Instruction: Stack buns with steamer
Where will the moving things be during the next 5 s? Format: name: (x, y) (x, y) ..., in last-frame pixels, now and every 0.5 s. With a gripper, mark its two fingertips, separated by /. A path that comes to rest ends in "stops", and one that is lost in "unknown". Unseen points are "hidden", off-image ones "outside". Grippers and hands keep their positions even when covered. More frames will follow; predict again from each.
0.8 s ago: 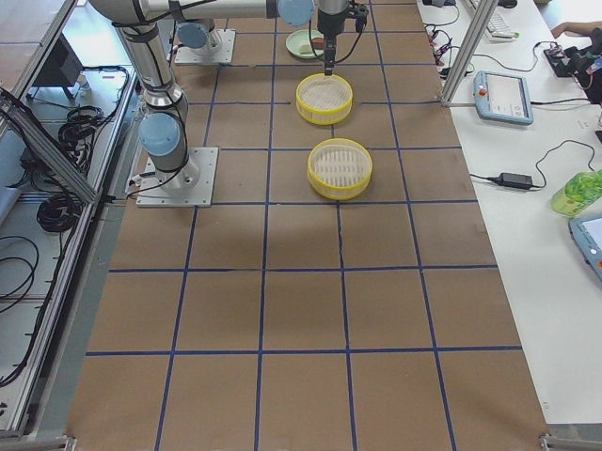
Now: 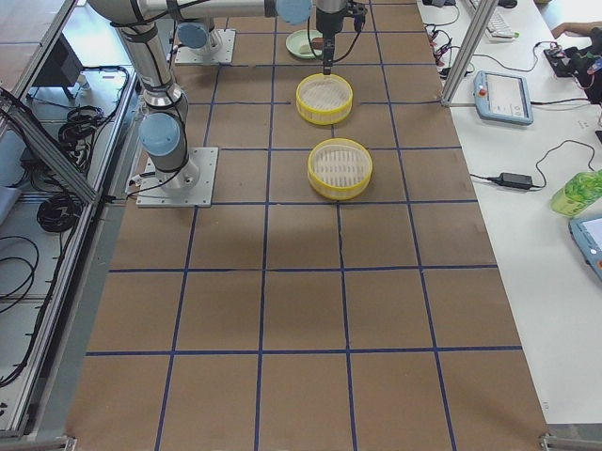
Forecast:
yellow steamer basket: (340, 168) (340, 168) (340, 168) (340, 168) (341, 169) (342, 170) (342, 164) (342, 138) (342, 113) (335, 94) (330, 84)
white bun: (306, 49) (306, 49) (306, 49) (307, 50) (312, 52) (318, 55) (322, 57) hidden hidden hidden hidden
right gripper: (326, 74)/(326, 70) (333, 112)/(334, 107) (340, 150)/(342, 144) (345, 179)/(348, 173) (347, 185)/(349, 179) (350, 191)/(351, 185) (351, 188)/(352, 183) (347, 161)/(348, 156) (343, 134)/(344, 129) (332, 111)/(333, 106) (324, 100)/(325, 95)
left gripper: outside outside outside (309, 45)/(311, 41) (314, 50)/(315, 45) (319, 54)/(319, 49) (323, 55)/(323, 50) (326, 48)/(326, 43) (329, 41)/(329, 37) outside outside

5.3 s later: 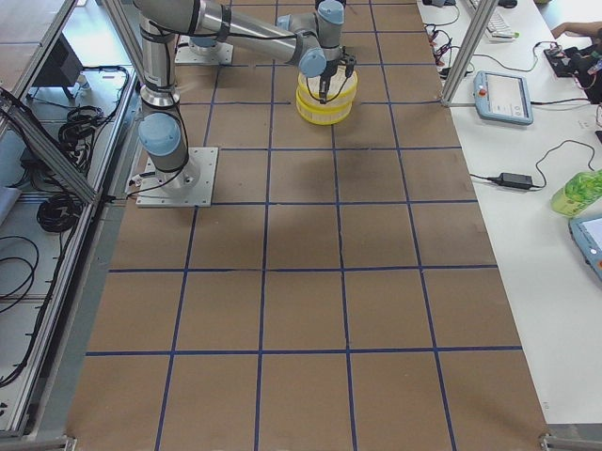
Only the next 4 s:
right gripper: (323, 103)/(324, 99) (321, 104)/(322, 100) (320, 104)/(321, 99) (318, 90)/(319, 86) (316, 76)/(318, 72) (316, 67)/(318, 62) (320, 64)/(321, 59) stops

